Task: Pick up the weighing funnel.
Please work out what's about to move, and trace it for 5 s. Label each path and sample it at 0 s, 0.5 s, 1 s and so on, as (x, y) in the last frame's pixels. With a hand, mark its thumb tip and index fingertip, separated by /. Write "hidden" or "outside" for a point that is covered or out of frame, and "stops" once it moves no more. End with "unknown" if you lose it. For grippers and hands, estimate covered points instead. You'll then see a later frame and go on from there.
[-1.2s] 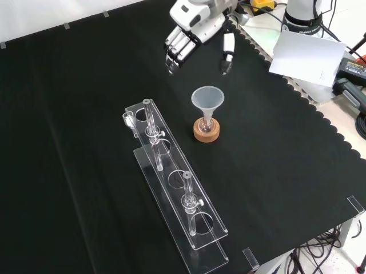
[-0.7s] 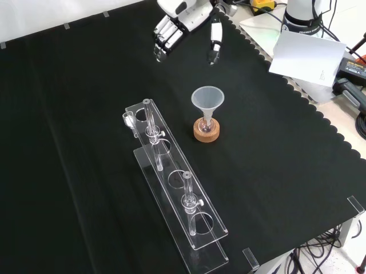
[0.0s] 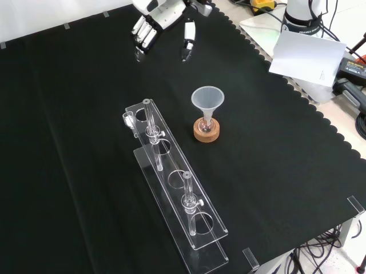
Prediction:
white five-fingered robot hand: (184, 60)/(139, 60) (169, 67)/(128, 68) (162, 87)/(124, 91) (159, 103)/(122, 108) (155, 111)/(120, 115) (154, 116)/(120, 120) (153, 118)/(119, 123) (150, 117)/(117, 121) (148, 115)/(115, 119) (147, 116)/(116, 121) (146, 116)/(117, 122)

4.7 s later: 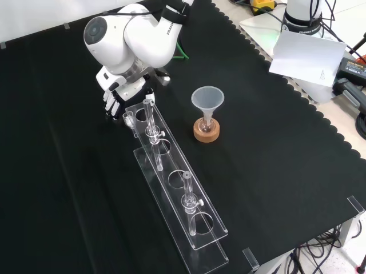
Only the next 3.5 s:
small clear glass weighing funnel: (130, 122) (130, 122) (130, 122) (130, 122) (131, 121) (132, 114) (130, 101) (129, 92)
white five-fingered robot hand: (146, 116)/(116, 122) (145, 116)/(117, 123) (144, 117)/(118, 124) (143, 117)/(119, 124) (143, 116)/(121, 122) (142, 111)/(121, 115) (142, 99)/(119, 100) (141, 92)/(118, 91)

